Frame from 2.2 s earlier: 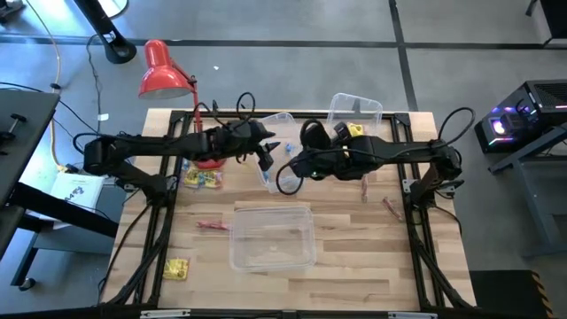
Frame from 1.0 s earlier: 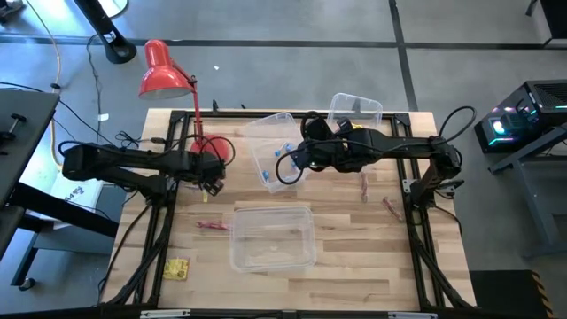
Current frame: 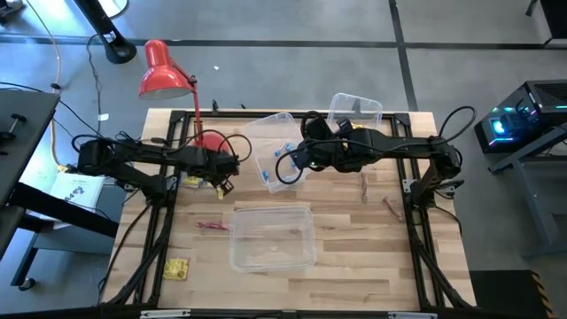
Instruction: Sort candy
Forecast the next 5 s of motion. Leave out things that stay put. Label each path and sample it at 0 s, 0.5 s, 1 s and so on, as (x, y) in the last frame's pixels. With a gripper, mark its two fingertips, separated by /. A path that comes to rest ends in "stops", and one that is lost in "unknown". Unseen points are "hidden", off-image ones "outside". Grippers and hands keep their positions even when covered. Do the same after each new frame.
small blue wrapped candy: (201, 182) (202, 181) (204, 180) (208, 179) (210, 178) (210, 178) (210, 178) hidden hidden hidden (269, 152)
robot's left gripper: (215, 172)/(219, 176) (210, 171)/(214, 179) (210, 176)/(212, 180) (221, 166)/(221, 166) (235, 170)/(235, 170) (231, 168)/(234, 174) (211, 172)/(216, 179) (211, 179)/(213, 182) (211, 180)/(211, 180) (260, 145)/(260, 145) (265, 139)/(271, 146)
robot's right gripper: (310, 133)/(310, 133) (309, 133)/(309, 133) (309, 135)/(309, 135) (309, 135)/(309, 135) (306, 144)/(306, 144) (304, 143)/(304, 143) (301, 142)/(301, 142) (301, 142)/(301, 142) (301, 141)/(301, 141) (301, 139)/(301, 139) (301, 126)/(301, 126)

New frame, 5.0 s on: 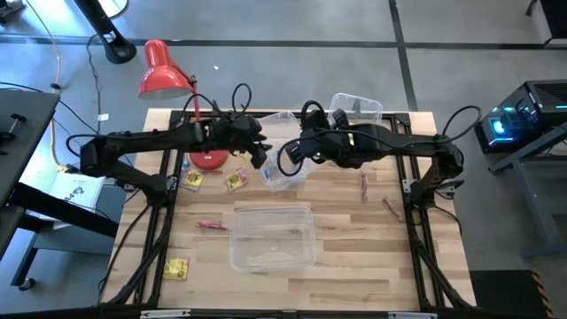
yellow and purple candy packet: (192, 178) (192, 178) (192, 178) (192, 178) (192, 178) (192, 178) (194, 179) (201, 186) (215, 206) stops
robot's left gripper: (265, 139)/(271, 146) (208, 142)/(220, 148) (190, 169)/(203, 169) (185, 164)/(196, 159) (184, 166)/(192, 160) (184, 155)/(186, 154) (182, 165)/(182, 165) (195, 174)/(195, 174) (205, 172)/(205, 172) (192, 166)/(192, 166) (205, 181)/(205, 181)
robot's right gripper: (301, 126)/(301, 126) (303, 124)/(303, 124) (305, 122)/(305, 122) (305, 119)/(305, 119) (307, 120)/(307, 120) (311, 115)/(311, 115) (308, 115)/(308, 115) (307, 116)/(307, 116) (307, 116)/(307, 116) (302, 122)/(302, 122) (298, 128)/(298, 128)

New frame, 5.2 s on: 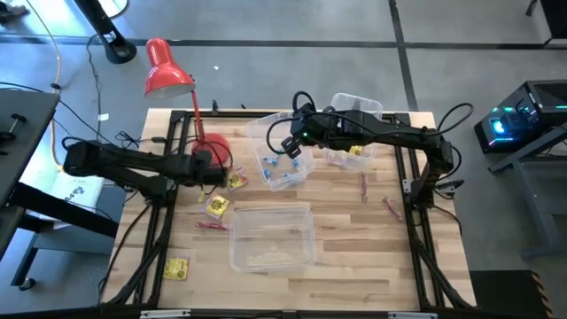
small blue wrapped candy: hidden hidden hidden hidden hidden (234, 150) (262, 140) (276, 149) stops
robot's left gripper: (208, 173)/(208, 173) (197, 168)/(197, 168) (204, 166)/(209, 168) (201, 170)/(209, 173) (209, 178)/(211, 179) (220, 158)/(222, 160) (263, 137)/(265, 139) (271, 139)/(277, 147) (272, 159)/(275, 166) (245, 200)/(246, 214) (226, 183)/(234, 195)
robot's right gripper: (298, 129)/(298, 129) (297, 129)/(297, 129) (295, 131)/(295, 131) (295, 131)/(295, 131) (294, 134)/(294, 134) (296, 132)/(296, 132) (304, 124)/(304, 124) (306, 130)/(306, 130) (307, 138)/(307, 138) (311, 158)/(311, 158) (313, 159)/(313, 159)

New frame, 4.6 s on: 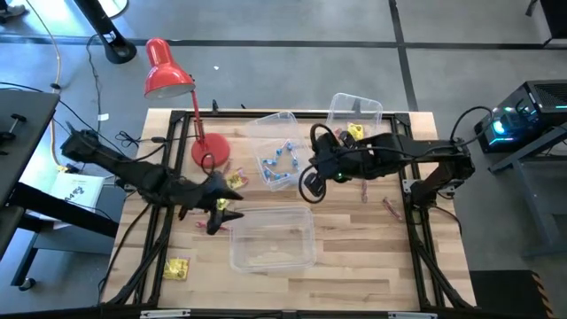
yellow and pink candy packet: (236, 181) (236, 181) (236, 181) (237, 173) (238, 162) (254, 150) (268, 145) (268, 143) (268, 143) hidden hidden
robot's left gripper: (242, 198)/(244, 214) (219, 177)/(229, 186) (221, 166)/(233, 175) (231, 177)/(237, 182) (232, 171)/(232, 171) (253, 155)/(253, 155) (270, 150)/(270, 150) (269, 147)/(269, 148) (271, 149)/(271, 150) (267, 143)/(269, 146) (239, 154)/(244, 161)
robot's right gripper: (310, 161)/(310, 161) (313, 158)/(313, 158) (314, 151)/(314, 151) (314, 150)/(314, 150) (314, 151)/(314, 151) (276, 150)/(276, 149) (270, 146)/(280, 139) (274, 142)/(284, 135) (268, 146)/(277, 139) (279, 140)/(280, 140) (342, 125)/(342, 125)

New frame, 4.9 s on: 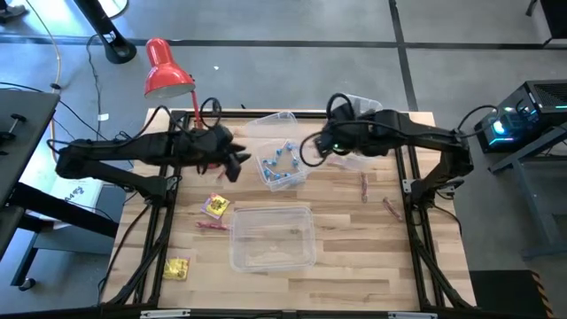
yellow and purple candy packet: (215, 206) (215, 206) (215, 206) (215, 206) hidden (218, 203) (252, 156) (267, 139) (280, 136) (307, 123) (343, 129)
robot's left gripper: (245, 148)/(250, 155) (235, 179)/(240, 186) (223, 191)/(228, 199) (209, 196)/(217, 203) (214, 200)/(221, 207) (223, 197)/(223, 198) (251, 156)/(251, 156) (265, 139)/(265, 139) (276, 137)/(276, 137) (260, 142)/(262, 146) (233, 189)/(238, 196)
robot's right gripper: (332, 127)/(332, 127) (352, 114)/(355, 113) (345, 117)/(354, 114) (335, 127)/(344, 123) (333, 131)/(341, 127) (333, 133)/(341, 129) (292, 155)/(298, 148) (271, 153)/(276, 144) (275, 147)/(280, 140) (311, 121)/(311, 121) (365, 109)/(365, 109)

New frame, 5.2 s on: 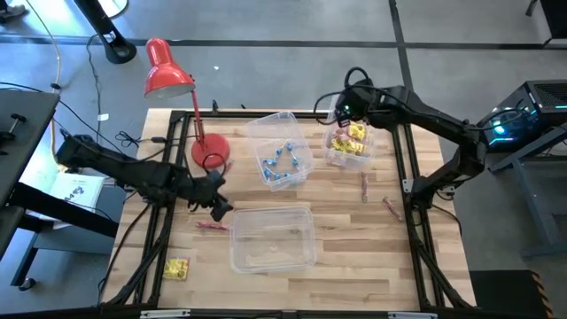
yellow candy packet: (176, 269) (176, 269) (176, 269) (176, 269) (180, 266) (203, 240) (251, 157) (273, 144) (279, 141) (282, 136) (287, 136)
clear plastic container: (353, 132) (354, 134) (355, 136) (355, 139) (351, 144) stops
robot's left gripper: (227, 201)/(232, 207) (216, 220)/(222, 226) (184, 252)/(189, 261) (174, 260)/(179, 270) (181, 262)/(181, 263) (202, 238)/(202, 238) (247, 155)/(247, 155) (270, 142)/(270, 142) (278, 137)/(278, 137) (281, 135)/(281, 135) (285, 137)/(285, 137)
robot's right gripper: (359, 105)/(362, 105) (358, 112)/(371, 108) (336, 141)/(345, 135) (321, 170)/(329, 164) (320, 166)/(328, 160) (317, 148)/(325, 142) (292, 162)/(294, 155) (283, 158)/(288, 150) (287, 148)/(294, 140) (286, 146)/(292, 140) (290, 140)/(291, 140)

